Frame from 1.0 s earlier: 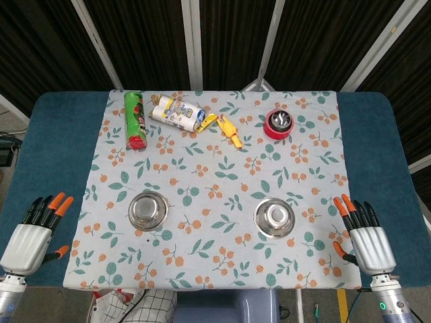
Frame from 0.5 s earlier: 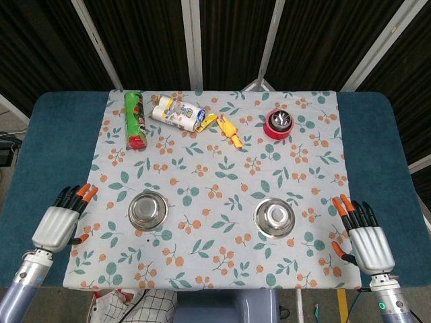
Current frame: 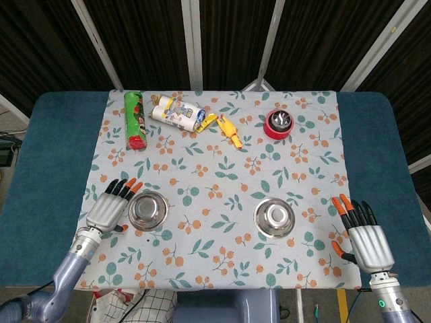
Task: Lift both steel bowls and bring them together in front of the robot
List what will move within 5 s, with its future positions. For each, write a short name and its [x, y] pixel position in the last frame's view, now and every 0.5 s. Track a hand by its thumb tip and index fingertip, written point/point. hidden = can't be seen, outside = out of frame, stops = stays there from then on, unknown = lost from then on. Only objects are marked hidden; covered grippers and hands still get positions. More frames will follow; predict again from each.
steel bowl: [148, 211] [152, 210] [154, 208] [152, 203] [130, 187] [119, 181] [120, 182] [123, 183] [130, 186] [143, 192] [157, 197]
steel bowl: [274, 217] [274, 217] [274, 217] [274, 217] [274, 217] [274, 217] [274, 217] [273, 217] [270, 211] [269, 192] [252, 192]
left robot hand: [127, 226]/[141, 183] [138, 226]/[154, 187] [144, 225]/[160, 188] [141, 220]/[155, 181] [123, 207]/[131, 164] [114, 202]/[121, 158] [115, 202]/[122, 159] [118, 203]/[125, 161] [124, 207]/[132, 163] [135, 213]/[147, 169] [148, 215]/[162, 174]
right robot hand: [332, 242]/[333, 198] [333, 242]/[334, 198] [333, 242]/[333, 198] [327, 242]/[325, 199] [301, 241]/[294, 199] [272, 238]/[262, 199] [271, 236]/[261, 199] [271, 235]/[262, 200] [269, 227]/[262, 191] [267, 204]/[269, 169] [250, 198]/[248, 171]

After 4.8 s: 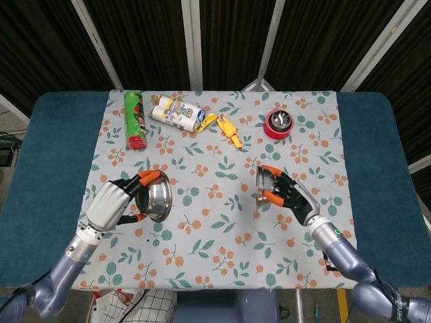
steel bowl: [155, 196] [161, 198] [172, 204] [177, 207] [170, 204] [176, 202] [184, 206] [180, 208] [170, 206] [163, 208] [161, 214]
steel bowl: [266, 186] [231, 201] [205, 211] [197, 212] [222, 199] [218, 205] [205, 213] [215, 204] [245, 188] [264, 197] [266, 214]
left robot hand: [146, 215]/[160, 173] [151, 217]/[166, 175] [160, 222]/[178, 182] [165, 224]/[185, 185] [158, 222]/[177, 181] [162, 219]/[182, 180] [169, 221]/[191, 183] [165, 223]/[189, 184] [156, 222]/[180, 182] [149, 222]/[171, 184] [148, 227]/[169, 192]
right robot hand: [264, 192]/[263, 166] [230, 205]/[227, 179] [203, 216]/[202, 188] [196, 218]/[198, 190] [220, 204]/[224, 178] [216, 210]/[217, 183] [205, 221]/[207, 190] [216, 213]/[221, 183] [243, 199]/[248, 169] [264, 213]/[258, 180] [269, 234]/[252, 201]

